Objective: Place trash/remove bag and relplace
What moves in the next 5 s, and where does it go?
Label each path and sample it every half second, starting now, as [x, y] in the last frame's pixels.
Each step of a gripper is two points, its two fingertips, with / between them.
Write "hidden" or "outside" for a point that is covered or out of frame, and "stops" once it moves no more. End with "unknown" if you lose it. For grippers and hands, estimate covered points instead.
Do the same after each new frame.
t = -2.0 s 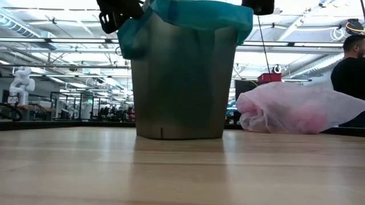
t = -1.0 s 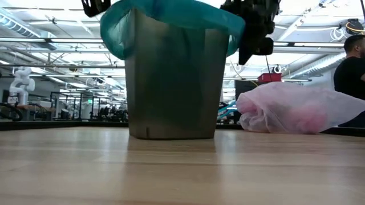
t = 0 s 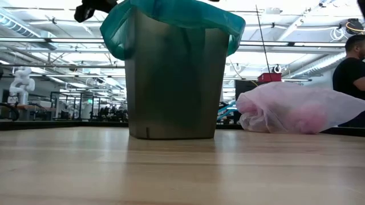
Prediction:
robot's left gripper: [126, 9]/[126, 9] [126, 9]/[126, 9] [126, 9]/[126, 9] [128, 6]/[128, 6] [127, 28]/[127, 28] [121, 8]/[121, 8] [119, 5]/[119, 5] stops
robot's right gripper: outside [167, 36]/[167, 36] [162, 63]/[162, 63] [162, 73]/[162, 73] [162, 76]/[162, 76] [168, 89]/[168, 89] [167, 93]/[167, 93] [169, 96]/[169, 96] [172, 73]/[172, 73] [164, 54]/[165, 54] [163, 26]/[165, 32]

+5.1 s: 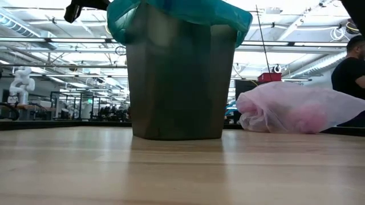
gray translucent trash bin: [180, 68] [180, 68] [180, 68] [180, 68] [177, 69] [173, 69] stops
robot's left gripper: [118, 4]/[118, 4] [118, 2]/[118, 2] [117, 3]/[117, 3] [117, 2]/[117, 2] outside outside [135, 14]/[135, 14] [129, 41]/[129, 41] [129, 47]/[129, 47] [124, 55]/[124, 55] [131, 23]/[131, 23]
robot's right gripper: [163, 13]/[165, 20] [217, 6]/[217, 6] outside [242, 25]/[242, 25] [238, 55]/[238, 55] [230, 52]/[230, 52] [230, 52]/[230, 52] [232, 58]/[232, 58] [234, 70]/[234, 70] [234, 71]/[234, 71] [234, 63]/[234, 63]

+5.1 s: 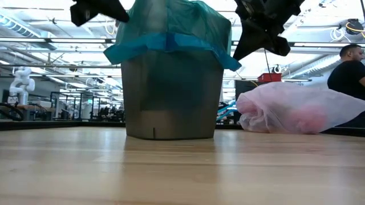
gray translucent trash bin: [172, 69] [172, 69] [172, 69] [174, 69] [165, 65] stops
teal trash bag: [173, 52] [173, 52] [173, 52] [175, 52] [166, 45] stops
robot's left gripper: [132, 12]/[132, 12] outside [109, 27]/[109, 27] [129, 50]/[129, 50] [142, 51]/[142, 51] [136, 39]/[136, 39] [138, 38]/[138, 38] [138, 36]/[138, 36] [138, 37]/[138, 37] [137, 33]/[137, 33] [131, 19]/[131, 19]
robot's right gripper: [234, 60]/[234, 60] [242, 32]/[242, 32] [237, 40]/[237, 40] [224, 44]/[224, 44] [222, 22]/[222, 22] [221, 25]/[221, 25] [206, 60]/[206, 60] [206, 33]/[206, 33] [199, 52]/[199, 52] [207, 64]/[207, 64] [231, 21]/[231, 21]

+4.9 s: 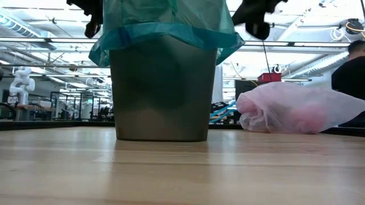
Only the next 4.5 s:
robot's left gripper: [132, 20]/[132, 20] [131, 18]/[131, 18] outside [138, 2]/[138, 2] [105, 27]/[105, 27] [107, 56]/[107, 56] [104, 69]/[104, 69] stops
robot's right gripper: [229, 27]/[229, 27] [230, 64]/[230, 64] [249, 13]/[249, 13] [273, 5]/[273, 5] [289, 36]/[289, 36] [282, 57]/[282, 57] [281, 59]/[281, 59] [280, 63]/[280, 63] stops

